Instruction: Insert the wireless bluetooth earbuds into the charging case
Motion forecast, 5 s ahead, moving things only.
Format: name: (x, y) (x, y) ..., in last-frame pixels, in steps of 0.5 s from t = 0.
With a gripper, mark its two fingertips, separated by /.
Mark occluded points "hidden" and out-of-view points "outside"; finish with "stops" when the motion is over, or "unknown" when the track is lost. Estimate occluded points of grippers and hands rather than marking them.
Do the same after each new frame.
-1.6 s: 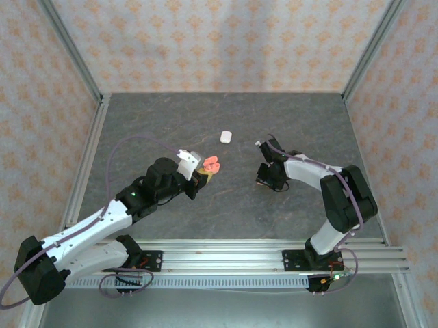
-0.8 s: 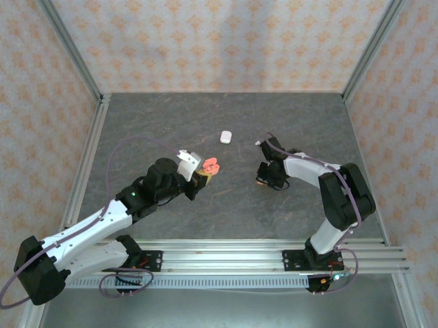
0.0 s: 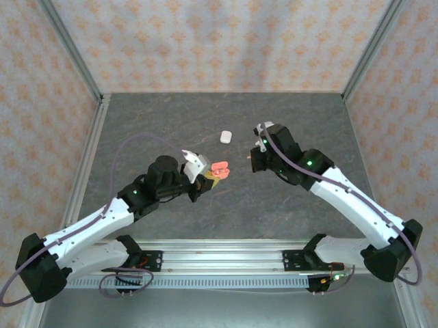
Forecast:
pink charging case: (220, 170) (224, 171) (227, 172) (227, 175) (227, 176) (228, 178) hidden hidden (229, 177) stops
pink earbud: (248, 157) (239, 163) (229, 169) (222, 172) (222, 174) hidden hidden hidden (226, 177) stops
robot's left gripper: (216, 177)/(217, 178) (222, 177)/(222, 178) (222, 179)/(223, 180) (222, 180)/(222, 182) (223, 181)/(223, 183) (224, 183)/(224, 184) (225, 186)/(225, 187) (225, 187)/(226, 188) (226, 183)/(226, 185) stops
robot's right gripper: (255, 153)/(256, 152) (240, 159)/(241, 158) (237, 165)/(237, 164) (235, 168)/(235, 168) (237, 168)/(237, 168) (236, 174)/(237, 173) (236, 182)/(237, 177) (236, 186)/(237, 176) (237, 192)/(239, 177) (237, 169)/(249, 150) (238, 147)/(252, 143)

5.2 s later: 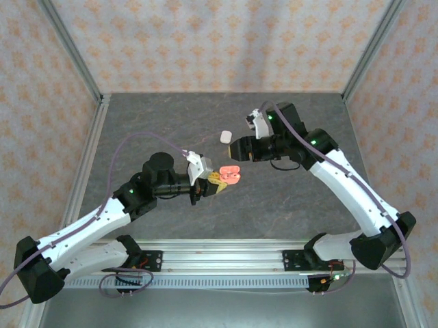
pink charging case: (230, 175) (231, 174) (232, 175) (231, 174) (199, 173) (179, 173) stops
robot's left gripper: (224, 181)/(225, 182) (226, 179)/(226, 180) (226, 178)/(227, 179) (225, 176)/(226, 178) (196, 169)/(197, 169) (176, 183)/(177, 182) (174, 180)/(180, 178) (164, 170)/(176, 168) (198, 145)/(211, 146) (220, 141)/(233, 143) (218, 139)/(231, 143)
robot's right gripper: (230, 153)/(241, 152) (224, 161)/(231, 163) (227, 164)/(233, 164) (231, 164)/(237, 164) (243, 163)/(253, 164) (238, 167)/(248, 169) (237, 166)/(247, 169) (238, 163)/(249, 166) (252, 166)/(264, 169) (268, 169)/(279, 175) (268, 168)/(279, 174)

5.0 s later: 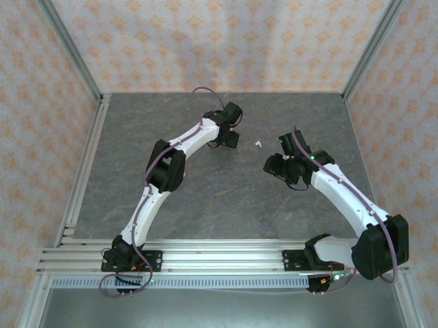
white charging case: hidden hidden hidden hidden (218, 159) (216, 161) (215, 162) (216, 156) (223, 134) (221, 127) (219, 120)
robot's left gripper: (218, 139)/(231, 143) (218, 136)/(231, 139) (220, 138)/(228, 141) (212, 155)/(219, 159) (213, 157)/(218, 164) (212, 159)/(217, 167) (212, 161)/(216, 169) (207, 155)/(216, 166) (195, 135)/(207, 140) (209, 126)/(215, 127) (213, 120)/(216, 120)
robot's right gripper: (268, 168)/(279, 174) (268, 168)/(279, 174) (269, 166)/(280, 172) (261, 164)/(271, 170) (236, 155)/(244, 161) (218, 160)/(228, 164) (214, 162)/(220, 165) (215, 162)/(217, 162) (226, 134)/(227, 135) (222, 123)/(222, 123) (222, 123)/(222, 123)

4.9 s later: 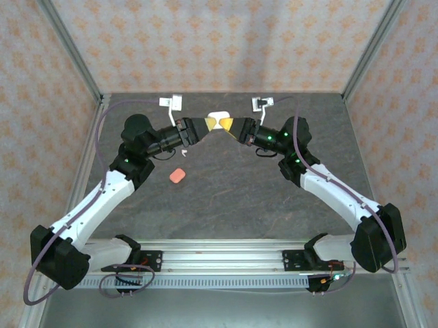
white charging case: (219, 120) (219, 120) (217, 126) (209, 140) (209, 148) (210, 150) (202, 153) (194, 159) (186, 164) stops
robot's left gripper: (212, 120)/(215, 121) (216, 121)/(218, 121) (215, 128)/(216, 128) (202, 143)/(203, 144) (206, 149)/(207, 151) (206, 152)/(207, 154) (198, 156)/(199, 158) (188, 163)/(189, 165) (183, 167)/(184, 169) stops
robot's right gripper: (221, 123)/(221, 124) (221, 123)/(222, 123) (223, 128)/(225, 129) (227, 139)/(233, 136) (213, 149)/(220, 144) (216, 136)/(226, 133) (226, 127)/(237, 130) (193, 138)/(203, 139) (183, 152)/(194, 151) (180, 150)/(190, 148) (185, 150)/(190, 149)

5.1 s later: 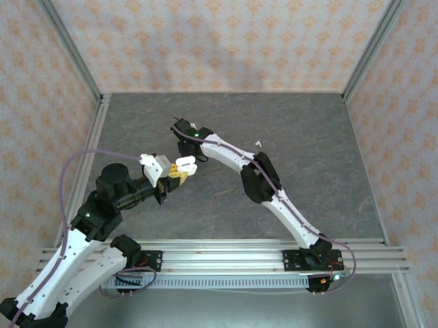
white charging case: (186, 166) (192, 165) (199, 163) (199, 163) (198, 164) (199, 165) (200, 165) (201, 165) (204, 163) (206, 155) (205, 148)
white earbud: hidden (217, 171) (228, 176) (230, 176) (230, 176) (229, 176) hidden hidden hidden hidden hidden
robot's left gripper: (183, 169)/(185, 171) (189, 168)/(190, 170) (196, 166)/(197, 168) (196, 166)/(197, 168) (194, 166)/(196, 168) (194, 167)/(196, 169) (197, 172)/(198, 173) (198, 172)/(199, 174) (201, 166)/(202, 168) (204, 158)/(205, 160) (203, 152)/(204, 153)
robot's right gripper: (187, 151)/(192, 150) (224, 167)/(228, 167) (228, 173)/(237, 173) (228, 174)/(239, 175) (229, 171)/(240, 173) (230, 172)/(236, 173) (230, 170)/(234, 171) (230, 147)/(234, 148) (220, 137)/(223, 137) (209, 138)/(213, 137) (203, 142)/(207, 141)

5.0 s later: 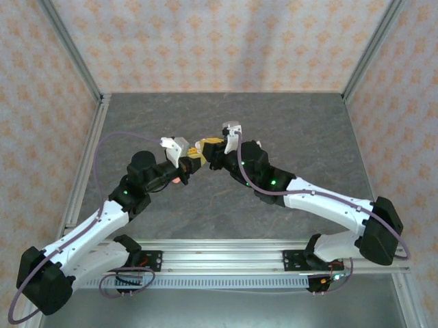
robot's right gripper: (204, 142)/(207, 141) (203, 143)/(206, 142) (201, 145)/(204, 144) (203, 150)/(208, 148) (199, 150)/(206, 147) (197, 150)/(207, 146) (196, 143)/(207, 140) (201, 151)/(203, 150) (203, 153)/(204, 153) (201, 155)/(202, 154) (212, 143)/(215, 143)

